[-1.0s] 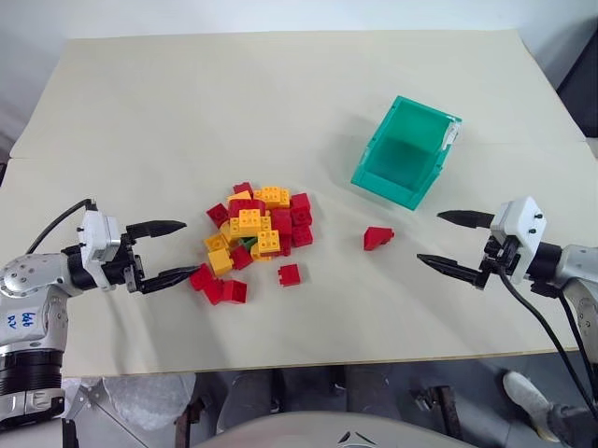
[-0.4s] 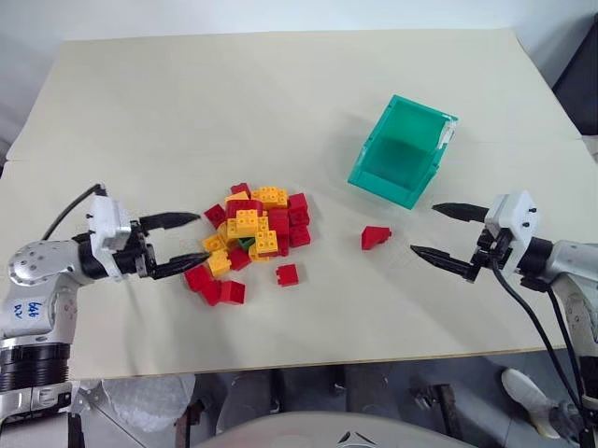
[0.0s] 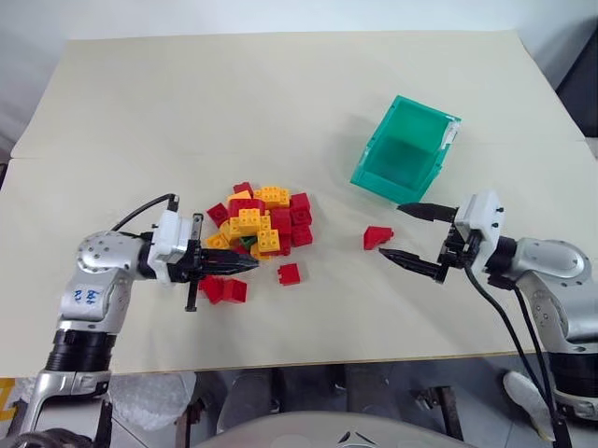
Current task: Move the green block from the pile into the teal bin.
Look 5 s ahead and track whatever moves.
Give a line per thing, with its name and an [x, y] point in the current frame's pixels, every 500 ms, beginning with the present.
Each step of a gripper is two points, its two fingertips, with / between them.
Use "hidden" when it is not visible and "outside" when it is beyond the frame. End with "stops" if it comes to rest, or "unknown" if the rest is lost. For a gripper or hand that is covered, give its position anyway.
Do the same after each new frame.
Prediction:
green block: [249, 241] [247, 234] [247, 234] [247, 234] [247, 234] [246, 235] [245, 239] [250, 238] [279, 219] [332, 219] [345, 227]
long red block: [246, 208] [219, 174] [202, 163] [202, 163] [202, 163] [202, 163] [202, 163] [203, 163] [209, 162] stops
yellow sloped block: [261, 251] [260, 248] [260, 248] [260, 248] [260, 248] [260, 251] [262, 264] [264, 272] [268, 271] stops
red square block: [299, 203] [320, 182] [318, 191] [318, 191] [318, 191] [318, 191] [318, 191] [319, 191] [324, 191] stops
left gripper: [254, 260]/[260, 264] [262, 202]/[261, 205] [221, 219]/[221, 224] [229, 212]/[233, 229] [237, 205]/[246, 234] [247, 208]/[256, 238] [247, 213]/[258, 247] [253, 213]/[265, 249] [283, 198]/[293, 232] [340, 203]/[345, 233] [314, 193]/[318, 231]
right gripper: [396, 207]/[378, 250] [390, 208]/[369, 249] [389, 202]/[371, 245] [387, 204]/[368, 247] [384, 206]/[366, 250] [384, 208]/[365, 251] [385, 205]/[366, 248] [390, 203]/[370, 247] [408, 202]/[386, 244] [438, 198]/[413, 240] [471, 209]/[442, 252]

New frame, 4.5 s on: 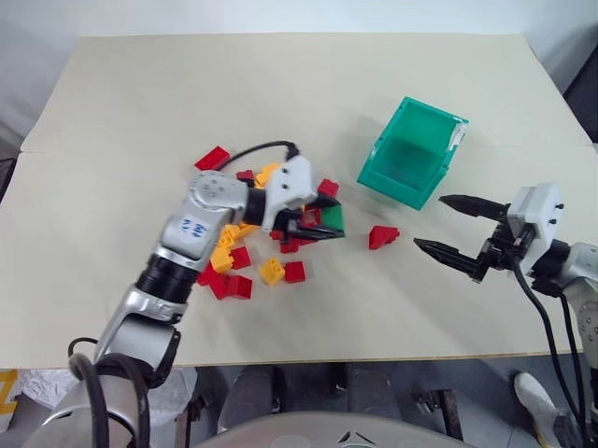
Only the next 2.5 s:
green block: [332, 219] [345, 227] [358, 235] [357, 225] [357, 213] [378, 165]
left gripper: [340, 203]/[345, 233] [314, 193]/[318, 231] [288, 183]/[292, 230] [266, 195]/[271, 243] [254, 203]/[262, 253] [257, 185]/[270, 236]
right gripper: [438, 198]/[413, 240] [471, 209]/[442, 252] [505, 220]/[472, 265] [434, 205]/[410, 245] [391, 197]/[373, 230] [377, 155]/[365, 180]

